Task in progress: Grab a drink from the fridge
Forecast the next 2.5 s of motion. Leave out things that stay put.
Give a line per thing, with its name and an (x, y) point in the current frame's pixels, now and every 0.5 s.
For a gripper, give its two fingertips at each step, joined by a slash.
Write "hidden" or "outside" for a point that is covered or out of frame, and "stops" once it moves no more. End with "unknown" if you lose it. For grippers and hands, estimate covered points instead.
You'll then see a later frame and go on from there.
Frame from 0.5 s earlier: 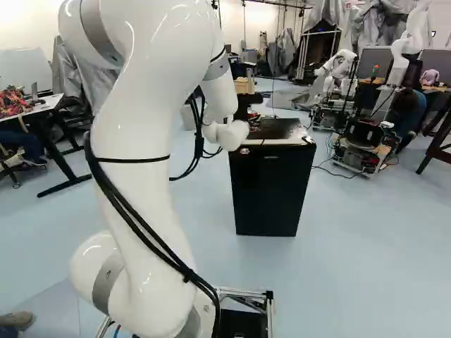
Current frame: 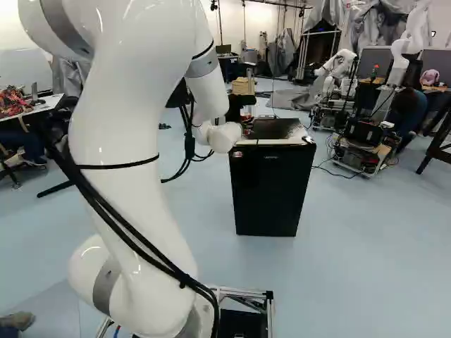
robot's right gripper: (243, 118)/(253, 118) (233, 124)/(243, 124) (220, 136)/(231, 136) (211, 148)/(223, 148) (207, 156)/(218, 156) (205, 158)/(217, 159)

